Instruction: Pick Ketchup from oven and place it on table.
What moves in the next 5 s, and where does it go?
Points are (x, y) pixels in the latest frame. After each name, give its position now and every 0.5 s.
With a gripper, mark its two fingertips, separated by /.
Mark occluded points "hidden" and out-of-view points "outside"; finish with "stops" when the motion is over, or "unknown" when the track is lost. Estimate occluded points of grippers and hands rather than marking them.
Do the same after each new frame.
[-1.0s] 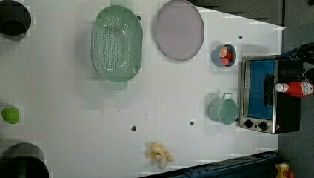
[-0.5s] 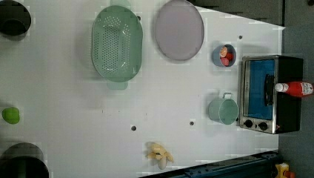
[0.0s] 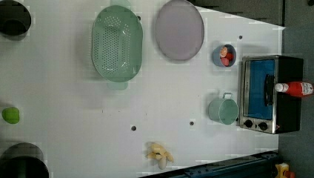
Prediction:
red ketchup bottle: (297, 89) (297, 89) (297, 89) (297, 89) (297, 89) (298, 90) (304, 85) (311, 80) (297, 77) (271, 74) (242, 74)
black robot gripper: outside outside outside (308, 76)/(308, 100) (302, 80)/(302, 102) (302, 82)/(301, 102) outside outside outside outside (235, 65)/(255, 79)

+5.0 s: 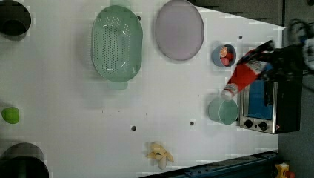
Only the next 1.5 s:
red ketchup bottle: (244, 73) (223, 87) (214, 92) (208, 92)
black robot gripper: (237, 63)/(257, 78) (218, 76)/(233, 90) (213, 81)/(225, 95) (213, 77)/(224, 93)

